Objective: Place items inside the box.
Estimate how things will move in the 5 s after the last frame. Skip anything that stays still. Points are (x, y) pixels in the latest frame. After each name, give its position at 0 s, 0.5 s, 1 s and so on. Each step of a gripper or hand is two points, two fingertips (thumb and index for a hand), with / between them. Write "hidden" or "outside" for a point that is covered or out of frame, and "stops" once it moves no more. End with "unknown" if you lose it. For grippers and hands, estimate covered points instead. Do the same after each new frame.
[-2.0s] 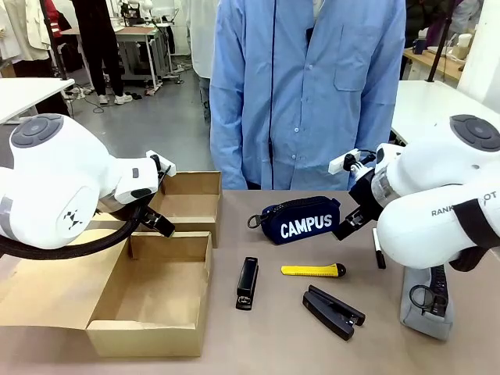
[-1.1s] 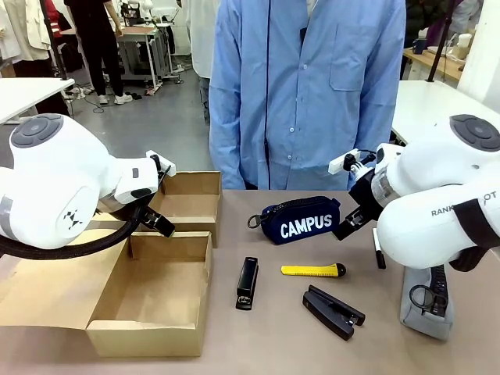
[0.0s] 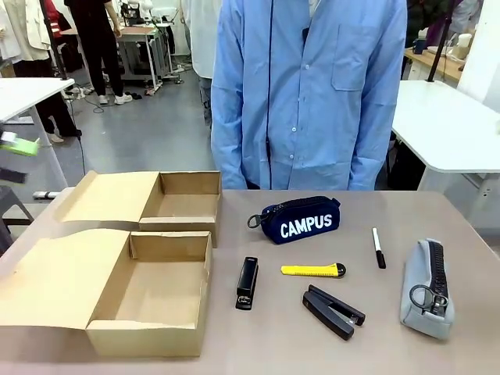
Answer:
white marker with black cap: (379, 248) (379, 248) (379, 248) (379, 248) (379, 248) (376, 236) (367, 205) (298, 152) (210, 163) (179, 198) (181, 207)
hand on the left: outside outside outside outside outside outside (256, 187)/(249, 195) (288, 138)/(293, 163) (215, 156)/(210, 171) (180, 190)/(167, 203) (192, 173)/(173, 184)
hand on the right: outside outside outside outside outside (365, 223)/(376, 237) (364, 205)/(369, 215) (296, 150)/(297, 159) (284, 151)/(280, 164) (316, 182)/(322, 191) outside
robot's left gripper: (46, 157)/(37, 180) outside stops
robot's right gripper: outside/(493, 131) outside outside outside (449, 204)/(419, 180) outside outside outside (486, 187)/(460, 147) (369, 232)/(330, 209) (395, 212)/(359, 184)

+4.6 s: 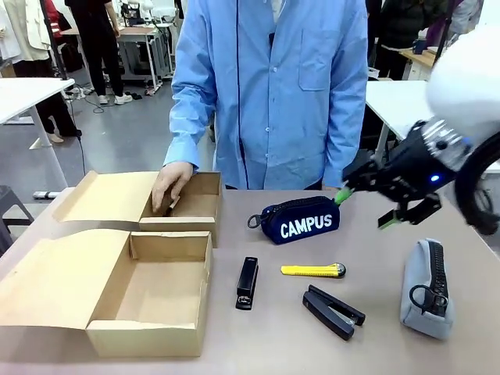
white marker with black cap: (173, 205) (182, 207) stops
yellow utility knife: (313, 270) (313, 270) (313, 270) (313, 270) (313, 270) (313, 270) (321, 255) (330, 240) hidden hidden (192, 161)
hand on the left: (173, 197)/(158, 209) outside outside outside outside outside outside outside outside outside (191, 172)/(179, 173)
hand on the right: (323, 188)/(330, 197) outside outside outside outside (333, 204)/(344, 208) (334, 216)/(342, 223) (336, 227)/(339, 238) outside (293, 147)/(296, 159) outside
robot's right gripper: (379, 224)/(342, 198) (383, 217)/(346, 190) (287, 259)/(245, 243) (280, 278)/(243, 265) (269, 282)/(232, 274) (262, 292)/(234, 287) (254, 293)/(239, 290) (253, 295)/(238, 293) stops

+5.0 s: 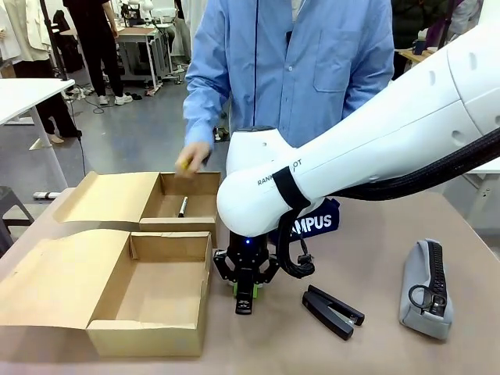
glossy black stapler: (246, 288) (237, 271) (207, 265) (173, 275) (152, 291) (143, 299) stops
yellow utility knife: (192, 161) (169, 201) (167, 207) hidden hidden hidden hidden hidden (167, 207) stops
gray pencil case: (427, 290) (427, 290) (427, 290) (427, 290) (427, 290) (427, 290) (427, 290) (427, 290) (427, 290) (423, 282) (418, 273)
hand on the left: (191, 172)/(179, 173) (186, 188)/(168, 198) outside outside outside outside outside outside outside outside outside
robot's right gripper: (253, 296)/(238, 295) (246, 280)/(229, 278) (206, 267)/(187, 264) (192, 276)/(172, 273) (156, 294)/(137, 293) (156, 309)/(138, 309) (157, 298)/(126, 295) (182, 285)/(136, 276) (208, 256)/(158, 231) (210, 262)/(160, 236) (293, 210)/(257, 159)

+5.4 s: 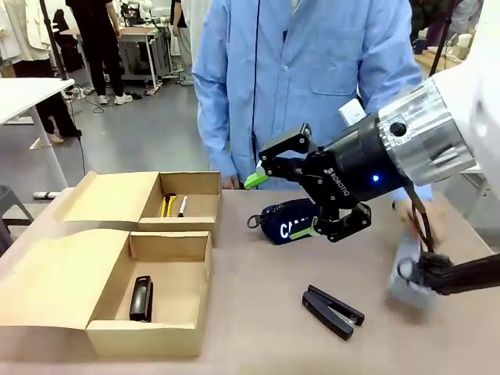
gray pencil case: (413, 265) (338, 194) (262, 149) (193, 186) (202, 201) stops
hand on the left: (237, 187)/(230, 193) (262, 161)/(255, 169) (247, 128)/(241, 144) (193, 164)/(173, 164) (214, 193)/(191, 195) (222, 180)/(200, 187) (228, 168)/(221, 172) outside outside outside (283, 213)/(289, 222)
hand on the right: (405, 225)/(425, 243) (334, 172)/(349, 187) (308, 146)/(314, 158) (327, 189)/(334, 197) outside outside outside outside outside outside outside
robot's right gripper: (288, 234)/(249, 188) (292, 231)/(254, 184) (400, 149)/(391, 82) outside outside outside outside (388, 240)/(359, 215) (393, 243)/(363, 228) (387, 234)/(368, 241) (384, 206)/(375, 211)

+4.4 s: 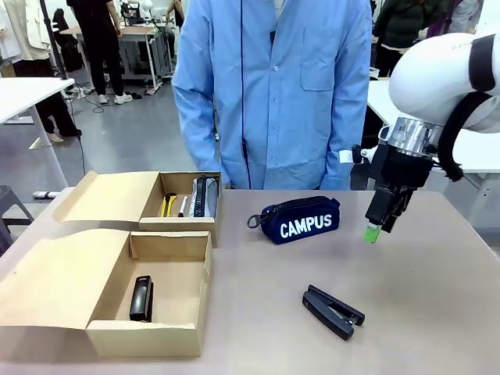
dark gray stapler: (333, 312) (333, 312) (331, 307) (317, 295) (256, 256) (194, 217) (172, 203) (175, 207) stops
hand on the left: outside (277, 202)/(286, 210) (306, 255)/(303, 267) (317, 289)/(305, 305) (257, 247)/(245, 261) (197, 206)/(184, 217) (177, 192)/(165, 202) (184, 196)/(174, 206) (221, 163)/(216, 171) outside outside
robot's right gripper: (386, 233)/(368, 241) (382, 213)/(369, 221) (466, 184)/(477, 175) (460, 196)/(478, 192) (450, 190)/(464, 188) (374, 189)/(375, 206) (299, 192)/(306, 216) (295, 196)/(301, 220) (295, 211)/(300, 226) (300, 217)/(303, 225) (304, 222)/(304, 224)

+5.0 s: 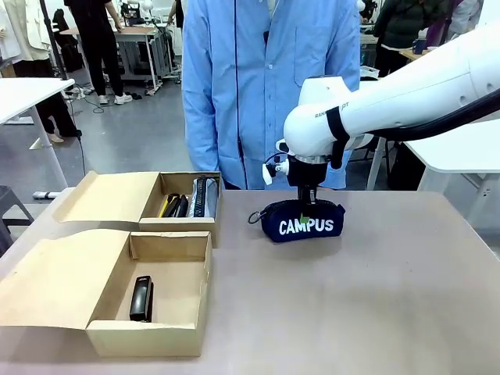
navy CAMPUS pencil case: (302, 220) (319, 224) (332, 253) (329, 258) (355, 265) (390, 275) (398, 258) (383, 254) (362, 268) (327, 272) (300, 270)
cardboard box with hinged lid: (148, 204) (148, 204) (148, 204) (148, 204) (152, 199) (155, 193) (172, 198) (180, 205) stops
hand on the left: outside outside outside outside outside (137, 133)/(140, 151) (190, 148)/(180, 156) (220, 170)/(209, 170) (221, 168)/(211, 175) outside outside
hand on the right: outside outside outside (309, 152)/(312, 166) (238, 160)/(235, 182) (148, 170)/(139, 202) (182, 186)/(184, 207) (210, 194)/(215, 211) (212, 199)/(219, 214) (254, 193)/(259, 204) (295, 184)/(298, 192)
robot's right gripper: (304, 222)/(304, 224) (316, 221)/(315, 222) (324, 251)/(322, 251) (324, 255)/(322, 255) (288, 281)/(285, 280) (357, 274)/(353, 273) (403, 246)/(401, 243) (373, 250)/(370, 248) (347, 274)/(344, 272) (341, 269)/(337, 267) (246, 259)/(243, 257)

